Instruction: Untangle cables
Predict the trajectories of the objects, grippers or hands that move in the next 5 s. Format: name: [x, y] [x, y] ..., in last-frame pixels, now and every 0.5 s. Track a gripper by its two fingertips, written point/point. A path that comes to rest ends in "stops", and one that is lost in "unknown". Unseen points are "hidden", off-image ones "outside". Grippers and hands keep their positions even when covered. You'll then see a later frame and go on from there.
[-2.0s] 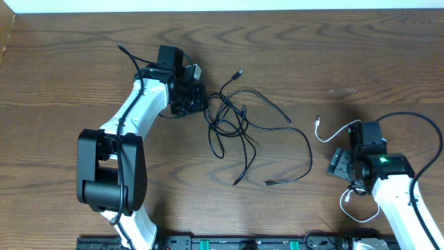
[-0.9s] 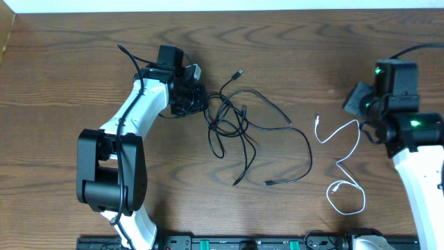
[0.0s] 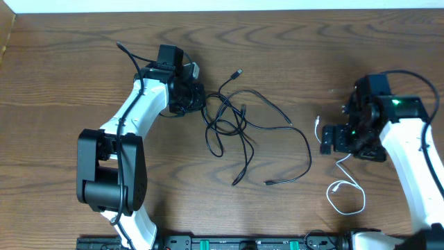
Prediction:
white cable: [343, 169] [343, 169] [341, 170] [340, 171] hidden hidden hidden hidden [437, 123] [437, 123] hidden
robot's right gripper: [322, 149]/[359, 155] [314, 171]/[346, 180] [331, 181]/[332, 181] [336, 164]/[336, 164] [441, 45]/[441, 45] outside outside outside outside [435, 71]/outside [316, 69]/[343, 75]

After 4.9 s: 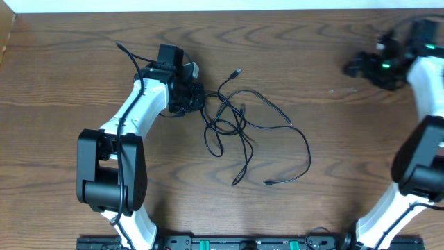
tangled black cables: [243, 126] [244, 126] [206, 105] [210, 108] [210, 109] [211, 111] [212, 113] [214, 109] [216, 95] [234, 96] [237, 97]
robot's left gripper: [203, 104]/[204, 104] [206, 98]/[207, 98] [193, 68]/[194, 68] [179, 72]/[181, 72] [127, 103]/[135, 99] [108, 114]/[118, 105] [102, 119]/[121, 103] [103, 121]/[122, 105] [136, 113]/[153, 98] [169, 100]/[179, 84] [188, 100]/[199, 83]
robot's right gripper: [340, 68]/[366, 78] [250, 81]/[276, 81] [227, 79]/[245, 79] [204, 89]/[220, 84] [185, 95]/[211, 83] [180, 84]/[207, 72] [176, 92]/[193, 83] [197, 84]/[197, 84] [200, 50]/[200, 50] [213, 51]/[213, 51] [212, 53]/[212, 53]

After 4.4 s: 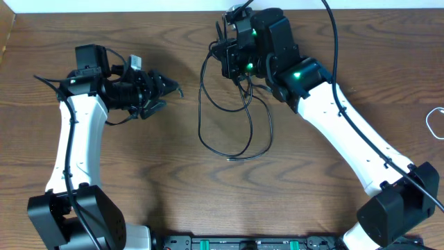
tangled black cables: [233, 96] [236, 97] [239, 98] [242, 99] [234, 99] [226, 96] [224, 94] [241, 103] [259, 113] [230, 142] [226, 141]
robot's left gripper: [166, 100]/[178, 85] [185, 101]/[195, 84] [201, 96]/[212, 81] [201, 92]/[213, 78] [202, 90]/[212, 77] [175, 106]/[190, 96] [119, 117]/[131, 108] [123, 117]/[132, 110] [139, 115]/[148, 109] [115, 119]/[123, 112] [120, 119]/[128, 112]
robot's right gripper: [214, 50]/[214, 50] [212, 53]/[212, 53] [219, 54]/[219, 54] [225, 53]/[225, 53] [212, 56]/[212, 56] [210, 57]/[210, 57] [231, 56]/[231, 56] [246, 65]/[246, 65] [306, 81]/[306, 81] [372, 81]/[386, 84] [322, 77]/[354, 82]

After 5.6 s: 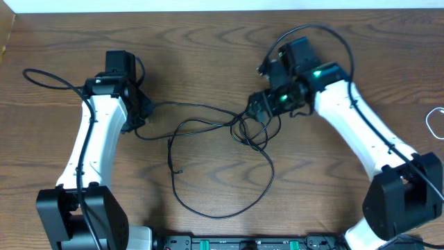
tangled black cables: [225, 141] [225, 141] [225, 141] [225, 141] [226, 142] [227, 142] [232, 144] [235, 142] [249, 131] [257, 127] [258, 130]
robot's right gripper: [247, 112]/[275, 103] [227, 131]/[253, 117] [222, 137]/[250, 135] [242, 121]/[267, 126] [249, 126]/[264, 132] [258, 126]/[275, 132] [282, 130]/[300, 138] [277, 134]/[277, 134] [289, 79]/[289, 79] [307, 74]/[307, 74] [331, 61]/[372, 75]

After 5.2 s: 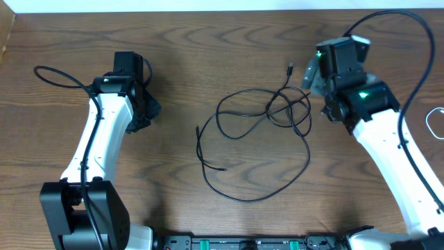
tangled black cables: [258, 131] [258, 131] [258, 131] [255, 131] [252, 130] [251, 122] [249, 115] stops
robot's left gripper: [139, 122]/[147, 115] [139, 122]/[147, 115] [139, 122]/[147, 115] [139, 122]/[147, 115] [139, 122]/[147, 115] [142, 122]/[150, 115] [185, 101]/[193, 95] [227, 87]/[234, 83] [243, 91]/[250, 87] [245, 100]/[250, 90] [254, 98]/[256, 86]
robot's right gripper: [314, 70]/[352, 81] [285, 109]/[318, 114] [277, 117]/[294, 118] [284, 117]/[284, 117] [269, 110]/[269, 110] [257, 71]/[257, 71] [259, 73]/[259, 73] [265, 81]/[265, 81] [257, 83]/[257, 83] [255, 76]/[255, 76] [255, 78]/[255, 78]

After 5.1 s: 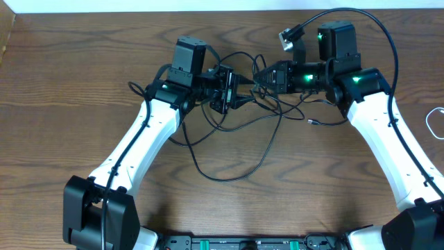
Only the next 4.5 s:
tangled black cables: [251, 114] [250, 113] [249, 112] [250, 110] [250, 110] [253, 107] [253, 109] [253, 110] [259, 119] [268, 125]
robot's left gripper: [254, 95]/[257, 83] [250, 89]/[251, 77] [256, 83]/[256, 71] [261, 79]/[261, 73] [261, 80]/[261, 72] [265, 79]/[265, 68] [263, 76]/[263, 74] [239, 99]/[239, 97] [212, 103]/[212, 102] [209, 103]/[209, 102]
robot's right gripper: [255, 78]/[255, 78] [252, 78]/[252, 78] [251, 77]/[251, 77] [250, 77]/[250, 77] [251, 77]/[251, 77] [251, 76]/[251, 76] [250, 77]/[250, 77] [258, 75]/[258, 75] [281, 87]/[281, 87] [319, 115]/[319, 115]

